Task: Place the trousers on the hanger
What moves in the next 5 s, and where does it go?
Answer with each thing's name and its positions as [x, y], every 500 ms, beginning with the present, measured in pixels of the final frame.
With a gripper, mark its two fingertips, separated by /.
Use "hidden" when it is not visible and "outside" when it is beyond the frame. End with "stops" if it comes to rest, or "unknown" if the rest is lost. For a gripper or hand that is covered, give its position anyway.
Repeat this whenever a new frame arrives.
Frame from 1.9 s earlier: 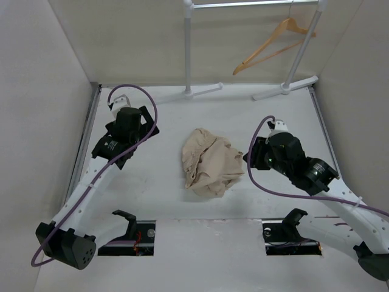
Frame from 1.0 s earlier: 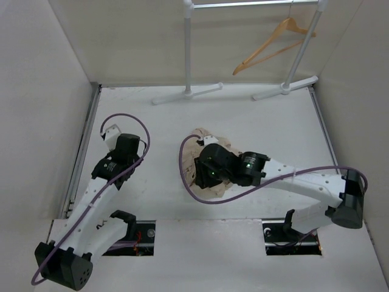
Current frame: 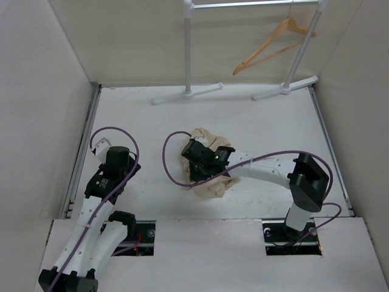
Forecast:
beige trousers: [210, 163] [199, 146] [224, 188] [229, 194] [203, 173] [199, 168] [199, 167] [209, 167] [213, 162] [214, 160] [213, 156]
robot's left gripper: [125, 171]/[134, 164] [122, 169]/[132, 159] [135, 168]/[148, 158] [171, 179]/[179, 177] [113, 109]/[116, 107] [142, 131]/[155, 126] [139, 176]/[153, 170] [128, 147]/[130, 145] [141, 135]/[148, 127] [154, 197]/[167, 192] [162, 191]/[164, 190]
robot's right gripper: [191, 178]/[192, 178] [194, 89]/[194, 89] [300, 108]/[300, 109] [282, 129]/[283, 129] [261, 119]/[261, 120] [289, 139]/[289, 139] [291, 134]/[291, 134] [308, 129]/[308, 129] [312, 129]/[312, 129] [308, 126]/[308, 126] [308, 126]/[308, 126]

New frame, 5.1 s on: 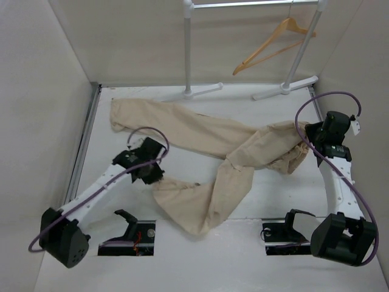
beige trousers: [213, 155] [207, 125] [195, 140] [192, 143] [191, 144] [191, 144] [190, 147] [191, 151] [190, 151] [193, 152] [200, 153]
robot's left gripper: [158, 179]/[160, 178] [93, 117]/[93, 115] [98, 109]/[100, 106] [99, 153]/[105, 146] [109, 169]/[113, 158] [115, 155]/[116, 154] [78, 147]/[79, 145] [85, 149]/[86, 147] [80, 150]/[81, 149] [108, 145]/[115, 138] [131, 126]/[139, 120]
robot's right gripper: [308, 126]/[308, 126] [307, 100]/[307, 100] [300, 125]/[300, 125] [287, 121]/[288, 121] [275, 137]/[275, 137] [276, 140]/[276, 140] [283, 144]/[284, 144] [287, 134]/[287, 134] [294, 155]/[294, 155] [291, 166]/[304, 177] [290, 148]/[303, 159]

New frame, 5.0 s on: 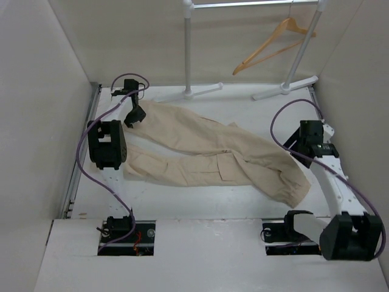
beige trousers: [201, 153] [196, 144] [179, 146] [179, 146] [179, 146] [179, 146] [179, 142] [187, 141] [181, 141] [185, 142] [204, 148]
robot's left gripper: [132, 127]/[140, 122] [129, 128]/[130, 127] [107, 135]/[111, 129] [121, 134]/[127, 127] [132, 145]/[137, 139] [134, 144]/[139, 138] [133, 133]/[138, 127] [136, 117]/[142, 112] [148, 144]/[155, 140] [156, 154]/[163, 150] [148, 151]/[155, 147]
robot's right gripper: [288, 148]/[302, 159] [278, 133]/[278, 133] [243, 177]/[256, 180] [256, 123]/[269, 129] [258, 128]/[271, 135] [267, 128]/[268, 129] [284, 122]/[284, 122] [281, 95]/[284, 99] [286, 141]/[289, 146] [282, 154]/[284, 156] [324, 150]/[324, 150]

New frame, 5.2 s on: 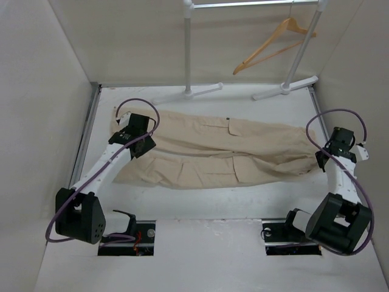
beige trousers: [211, 151] [210, 150] [208, 148] [207, 147] [198, 135] [200, 133] [203, 144] [204, 149] stops
robot's left gripper: [143, 150]/[150, 146] [113, 159]/[119, 152] [111, 157]/[116, 151] [105, 121]/[106, 119] [77, 108]/[78, 107] [89, 119]/[89, 117] [82, 168]/[82, 166] [78, 148]/[81, 136] [116, 119]/[124, 111] [118, 122]/[121, 118] [117, 120]/[118, 118]
robot's right gripper: [322, 162]/[322, 162] [310, 157]/[310, 157] [304, 156]/[304, 156] [305, 147]/[305, 147] [320, 121]/[320, 121] [318, 133]/[318, 133] [312, 162]/[312, 162] [319, 152]/[322, 167] [308, 131]/[313, 139] [304, 128]/[310, 136] [302, 132]/[302, 132]

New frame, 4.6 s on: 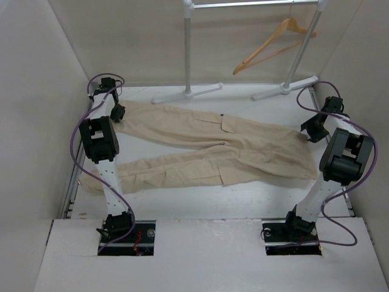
beige trousers: [204, 149] [202, 148] [218, 136] [218, 136] [218, 136] [218, 138] [222, 146] stops
robot's left gripper: [118, 122]/[121, 119] [116, 119]/[117, 118] [109, 112]/[114, 105] [125, 140]/[132, 132] [145, 157]/[155, 151] [150, 155]/[160, 150] [146, 157]/[156, 152] [131, 177]/[141, 170] [139, 190]/[148, 185] [135, 180]/[140, 176] [128, 181]/[138, 173]
robot's right gripper: [302, 132]/[308, 140] [303, 130]/[303, 130] [309, 92]/[313, 98] [253, 122]/[256, 124] [244, 136]/[256, 139] [255, 147]/[255, 147] [267, 184]/[267, 184] [258, 165]/[268, 168] [192, 184]/[201, 181] [204, 202]/[207, 201] [194, 187]/[201, 184]

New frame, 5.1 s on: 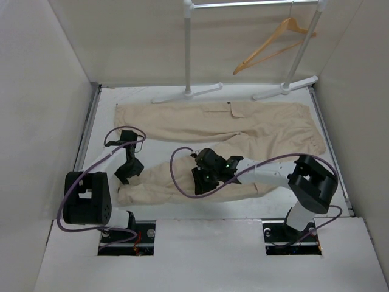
beige trousers: [224, 148] [223, 151] [222, 151] [222, 151] [222, 151] [222, 151] [221, 147] [216, 144] stops
robot's left gripper: [128, 182]/[137, 175] [133, 177]/[135, 175] [125, 152]/[127, 149] [121, 176]/[128, 169] [121, 171]/[125, 167] [115, 181]/[122, 174] [119, 155]/[120, 154] [113, 140]/[119, 133] [117, 180]/[121, 173] [97, 178]/[98, 176] [115, 190]/[119, 179]
robot's right gripper: [196, 194]/[199, 193] [198, 211]/[207, 206] [204, 188]/[216, 183] [210, 190]/[223, 187] [213, 187]/[225, 185] [212, 189]/[225, 187] [213, 188]/[221, 187] [215, 183]/[226, 183] [236, 166]/[241, 167] [276, 152]/[286, 163] [278, 149]/[286, 162]

